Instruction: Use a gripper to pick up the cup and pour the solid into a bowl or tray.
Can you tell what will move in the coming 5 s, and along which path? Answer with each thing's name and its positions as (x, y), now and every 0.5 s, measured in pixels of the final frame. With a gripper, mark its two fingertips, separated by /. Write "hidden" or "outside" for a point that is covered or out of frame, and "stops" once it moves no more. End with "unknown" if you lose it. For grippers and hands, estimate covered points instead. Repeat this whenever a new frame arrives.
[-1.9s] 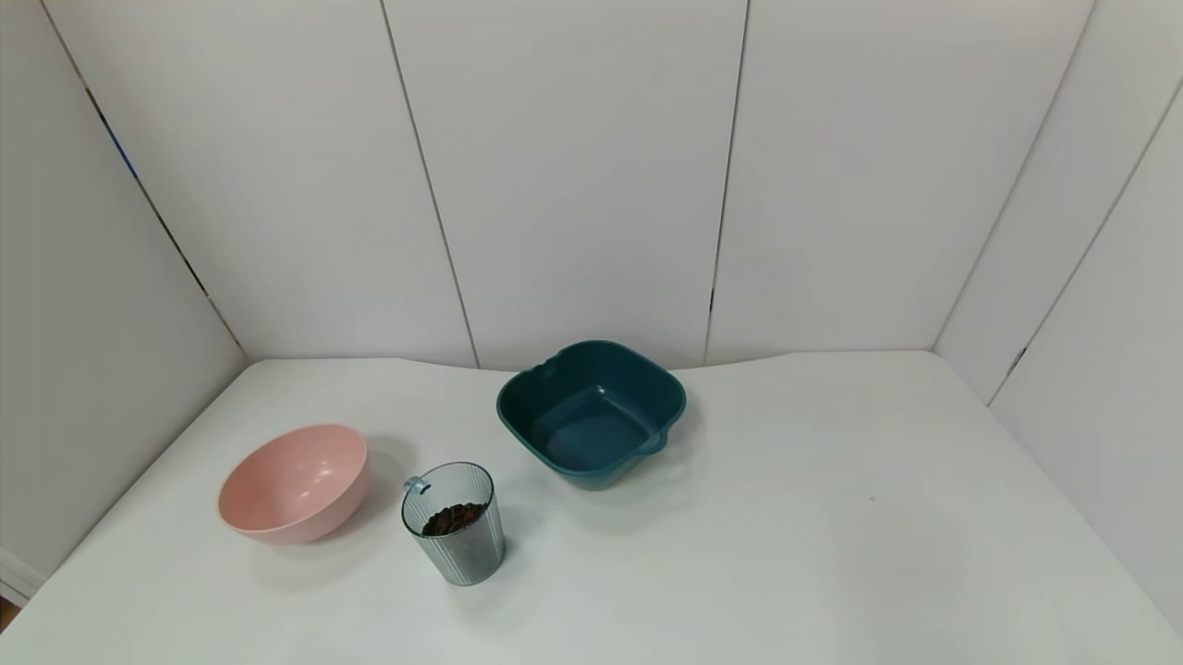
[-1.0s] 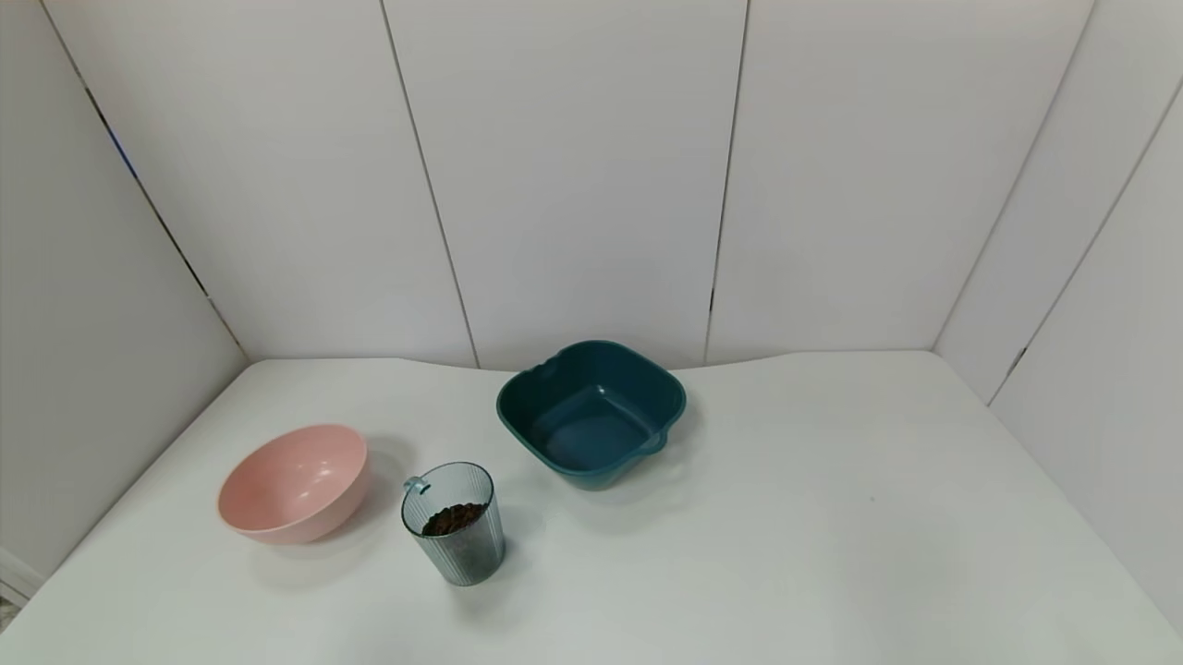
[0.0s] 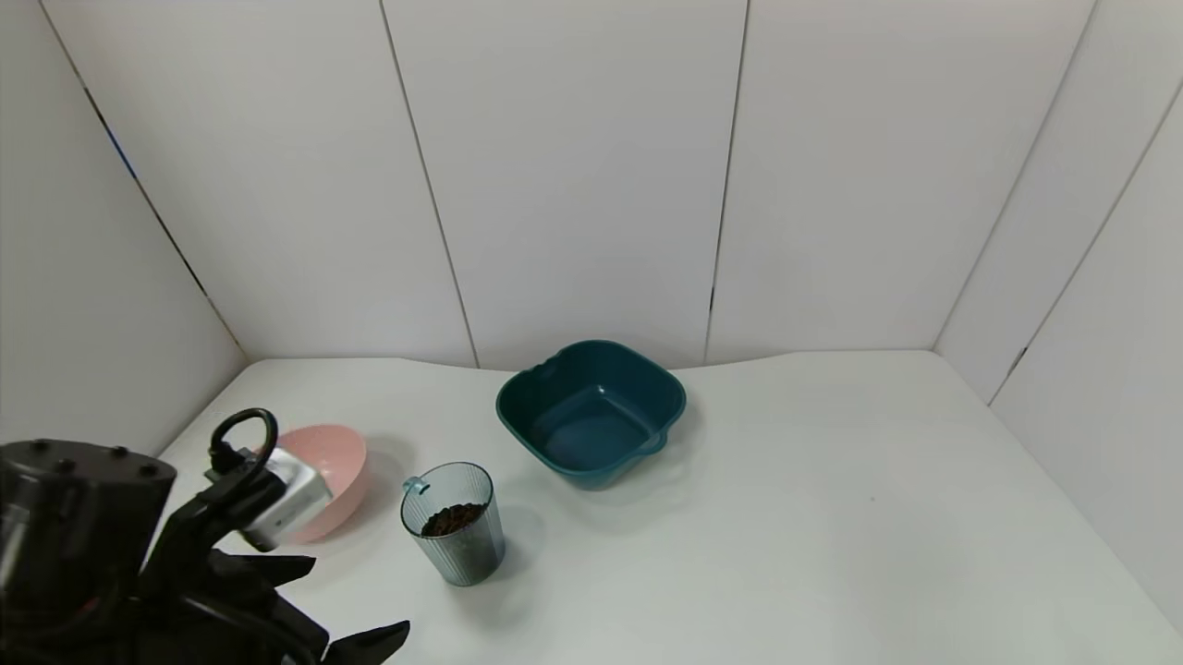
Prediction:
clear blue ribbed cup: (455, 523) (455, 523) (455, 523) (455, 523) (455, 523) (455, 523) (455, 523) (455, 522) (455, 518) (455, 514) (446, 497)
brown coffee beans: (458, 536) (458, 536) (458, 536) (458, 536) (458, 536) (458, 536) (458, 536) (458, 535) (458, 531) (457, 526) (448, 508)
robot's left gripper: (308, 560)/(402, 617) (366, 560)/(456, 598) (392, 553)/(479, 579) (408, 556)/(493, 576) (415, 554)/(498, 574) (422, 524)/(506, 541) (428, 514)/(511, 530) (428, 511)/(511, 526) (439, 516)/(502, 530) (436, 514)/(500, 526) (418, 489)/(484, 505)

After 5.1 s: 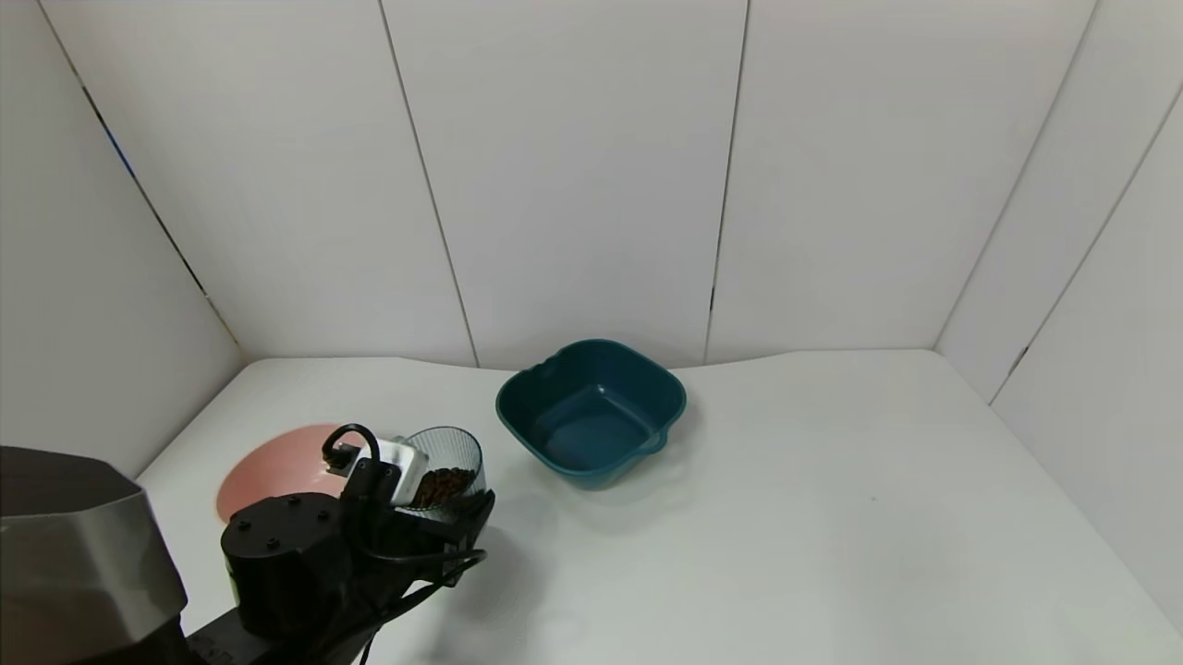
clear blue ribbed cup: (440, 488) (430, 449) (422, 336) (455, 293) (491, 305) (516, 314) (529, 321) (530, 332) (530, 340) stops
brown coffee beans: (442, 499) (433, 469) hidden hidden hidden hidden hidden hidden hidden (586, 427) (595, 431)
robot's left gripper: (411, 478)/(478, 493) (396, 441)/(464, 456) (391, 322)/(461, 339) (426, 271)/(487, 303) (466, 283)/(512, 327) (483, 294)/(516, 345) (495, 293)/(518, 349) (501, 296)/(510, 354) (505, 300)/(507, 359) (515, 301)/(509, 359) (522, 303)/(512, 362)

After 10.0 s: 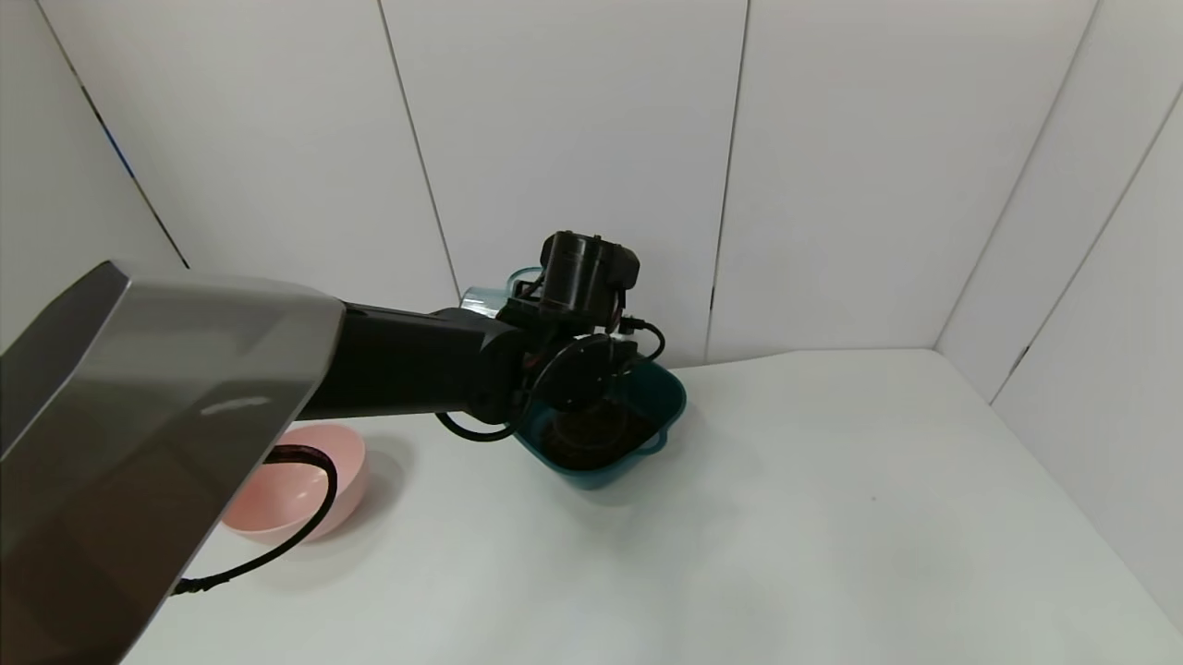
clear blue ribbed cup: (523, 327) (525, 333) (524, 338) (501, 334) (479, 330) (454, 337) (429, 364) (422, 392) (431, 429) (429, 445) (439, 445)
robot's left gripper: (517, 290)/(509, 350) (515, 290)/(518, 350) (505, 304)/(525, 361) (475, 320)/(518, 371) (439, 322)/(503, 353) (420, 299)/(493, 313) (401, 367)/(472, 367) (392, 396)/(459, 391) (403, 428)/(467, 428) (403, 444)/(464, 447) (415, 444)/(474, 449)

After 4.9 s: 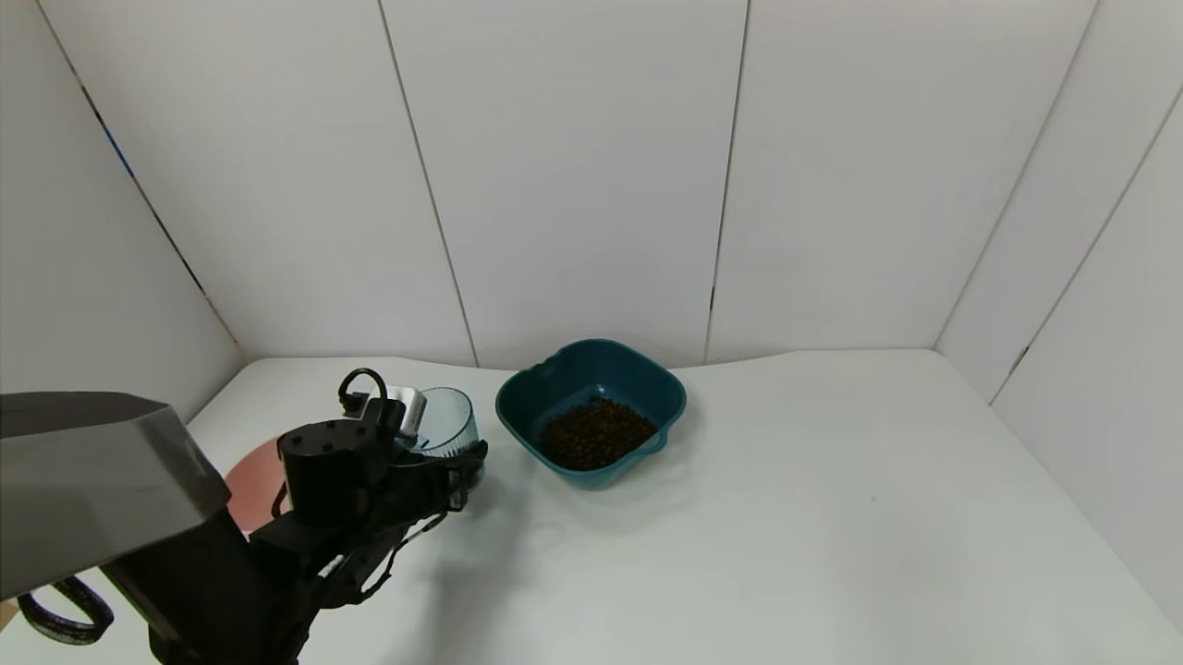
robot's left gripper: (414, 440)/(473, 445) (418, 454)/(476, 459) (418, 457)/(476, 461) (411, 456)/(483, 461) (400, 462)/(477, 468) (374, 463)/(460, 468) (318, 449)/(418, 453) (233, 463)/(351, 473) (82, 504)/(224, 528) outside outside

